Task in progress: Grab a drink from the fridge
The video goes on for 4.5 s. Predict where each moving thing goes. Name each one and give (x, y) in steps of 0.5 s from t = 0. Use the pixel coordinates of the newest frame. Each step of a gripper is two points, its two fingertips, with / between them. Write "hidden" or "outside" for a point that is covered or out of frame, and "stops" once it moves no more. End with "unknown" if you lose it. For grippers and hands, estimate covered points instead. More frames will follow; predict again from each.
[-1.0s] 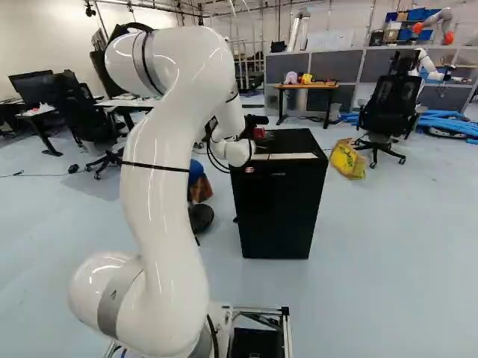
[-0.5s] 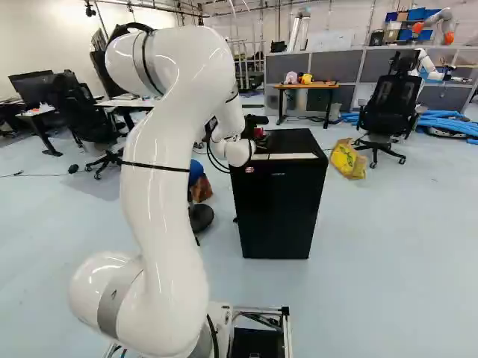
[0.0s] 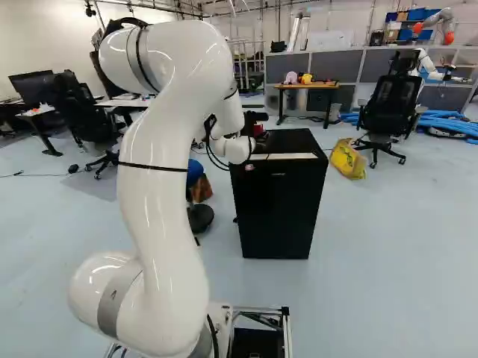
red drink can: (258, 133) (258, 128) (256, 128) (252, 128) (243, 131) (232, 141) (223, 151) (218, 162) (216, 167) (215, 168)
robot gripper: (252, 134)/(264, 134) (252, 130)/(264, 130) (250, 130)/(263, 130) (246, 131)/(259, 131) (237, 134)/(250, 134) (226, 144)/(241, 144) (217, 154)/(232, 154) (211, 165)/(227, 165) (208, 170)/(225, 170) (208, 172)/(224, 172)

